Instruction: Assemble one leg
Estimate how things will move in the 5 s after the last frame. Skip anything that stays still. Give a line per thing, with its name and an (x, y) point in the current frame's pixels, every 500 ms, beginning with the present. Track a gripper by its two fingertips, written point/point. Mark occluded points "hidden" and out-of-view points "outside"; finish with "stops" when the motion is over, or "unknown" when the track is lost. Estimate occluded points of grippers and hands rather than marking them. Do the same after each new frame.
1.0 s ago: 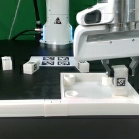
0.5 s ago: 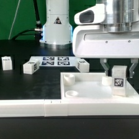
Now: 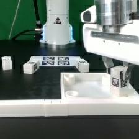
gripper: (114, 75)/(123, 78) (117, 74)/(120, 79) (120, 74)/(120, 79) (116, 72)/(128, 81) (114, 73)/(138, 78) (106, 76)/(135, 76) (108, 76)/(132, 76) (114, 76)/(127, 77) (113, 75)/(124, 78) (115, 74)/(121, 78) (118, 73)/(117, 78)

